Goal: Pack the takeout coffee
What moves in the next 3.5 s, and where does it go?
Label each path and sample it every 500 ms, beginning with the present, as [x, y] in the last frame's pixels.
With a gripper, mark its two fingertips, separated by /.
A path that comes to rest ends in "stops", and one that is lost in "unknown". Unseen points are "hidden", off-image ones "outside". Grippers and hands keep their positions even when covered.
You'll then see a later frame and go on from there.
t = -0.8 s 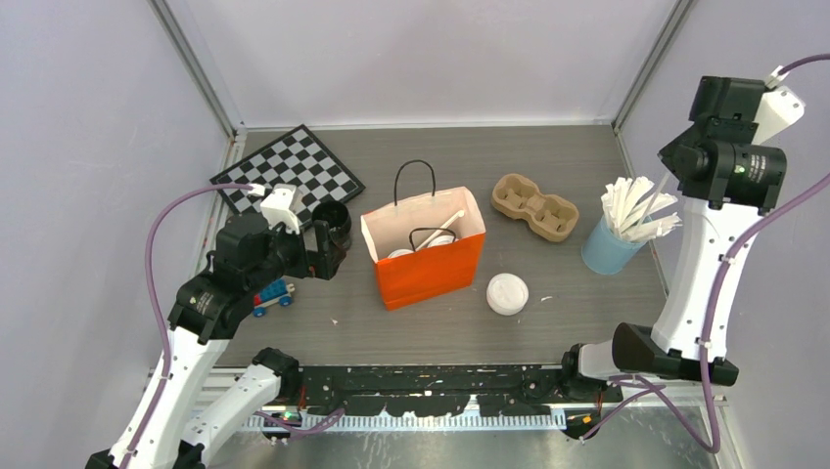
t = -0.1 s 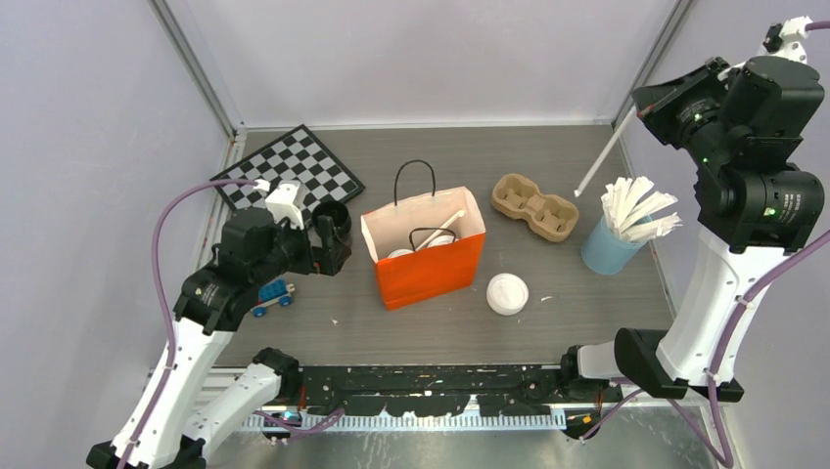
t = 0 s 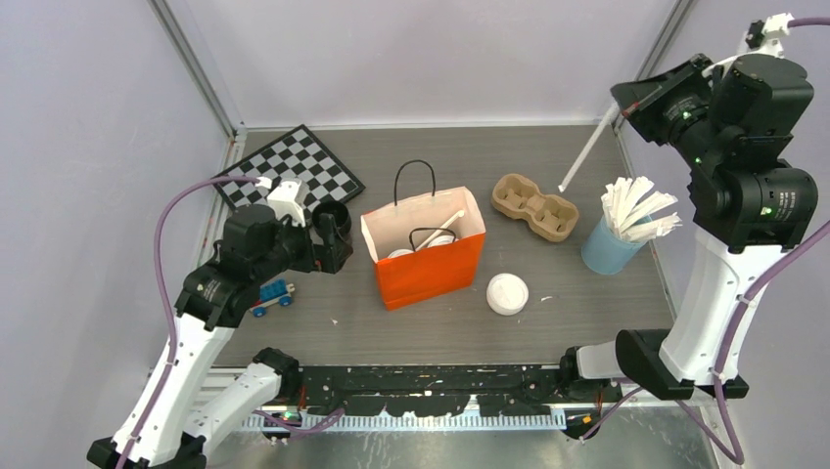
white paper-wrapped straw: [587, 148] [507, 139] [445, 191] [425, 225] [409, 254] stops
robot's left gripper: [313, 242]/[351, 247] [313, 241]/[351, 245] [309, 243]/[348, 247] [309, 245]/[347, 249] [303, 235]/[343, 240] [300, 208]/[342, 215] [292, 203]/[335, 212] [279, 226]/[322, 231]
robot's right gripper: [617, 88]/[617, 88] [521, 79]/[521, 79] [456, 138]/[456, 138] [439, 167]/[442, 167] [428, 175]/[446, 174] [440, 169]/[477, 166] [512, 171]/[554, 181] [533, 190]/[573, 203]

